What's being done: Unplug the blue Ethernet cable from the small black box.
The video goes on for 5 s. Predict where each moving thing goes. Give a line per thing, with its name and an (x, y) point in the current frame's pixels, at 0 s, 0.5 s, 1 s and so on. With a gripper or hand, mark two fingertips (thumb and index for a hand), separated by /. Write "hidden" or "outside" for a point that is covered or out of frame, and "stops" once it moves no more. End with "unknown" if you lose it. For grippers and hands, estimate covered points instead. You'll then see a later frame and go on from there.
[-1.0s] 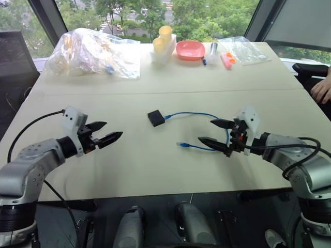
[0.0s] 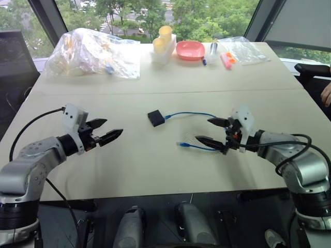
small black box: (156, 118) (153, 119) (155, 115) (156, 102) (151, 86) (151, 83) (141, 87) (142, 87) (143, 87) (142, 86) (137, 83)
blue Ethernet cable: (200, 130) (197, 131) (198, 131) (199, 127) (196, 117) (198, 116) (191, 119) (195, 121) (193, 122) (193, 122) (199, 122)
left gripper: (107, 120)/(123, 130) (111, 118)/(120, 134) (101, 117)/(114, 130) (105, 95)/(118, 104) (140, 81)/(145, 86) (148, 76)/(152, 81) (140, 79)/(143, 83) (142, 78)/(147, 83) (143, 77)/(147, 82) (141, 76)/(146, 81) (136, 73)/(140, 78)
right gripper: (207, 120)/(195, 137) (176, 106)/(170, 123) (173, 110)/(171, 119) (175, 102)/(175, 104) (172, 84)/(172, 87) (171, 83)/(171, 85) (186, 79)/(179, 95) (164, 80)/(158, 96) (158, 85)/(153, 97) (156, 91)/(155, 94) (166, 96)/(165, 99)
human hand: (321, 96)/(323, 103) (318, 92)/(322, 103) (315, 92)/(319, 103) (314, 92)/(318, 102) (314, 90)/(319, 101) (314, 90)/(319, 101) (317, 93)/(321, 103) (320, 95)/(324, 105) stops

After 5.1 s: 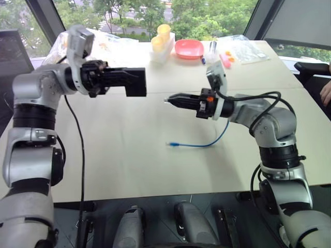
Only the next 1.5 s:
small black box: (136, 82) (148, 101) (150, 104) (148, 109)
blue Ethernet cable: (200, 122) (210, 132) (212, 134) (213, 134)
left gripper: (134, 72)/(139, 77) (146, 94)/(150, 99) (145, 96)/(154, 102) (141, 99)/(157, 107)
right gripper: (168, 97)/(167, 100) (189, 108)/(186, 111) (199, 103)/(186, 108) (201, 96)/(182, 102)
human hand: (321, 94)/(324, 105) (321, 86)/(327, 93) (319, 73)/(323, 86) (321, 47)/(322, 64)

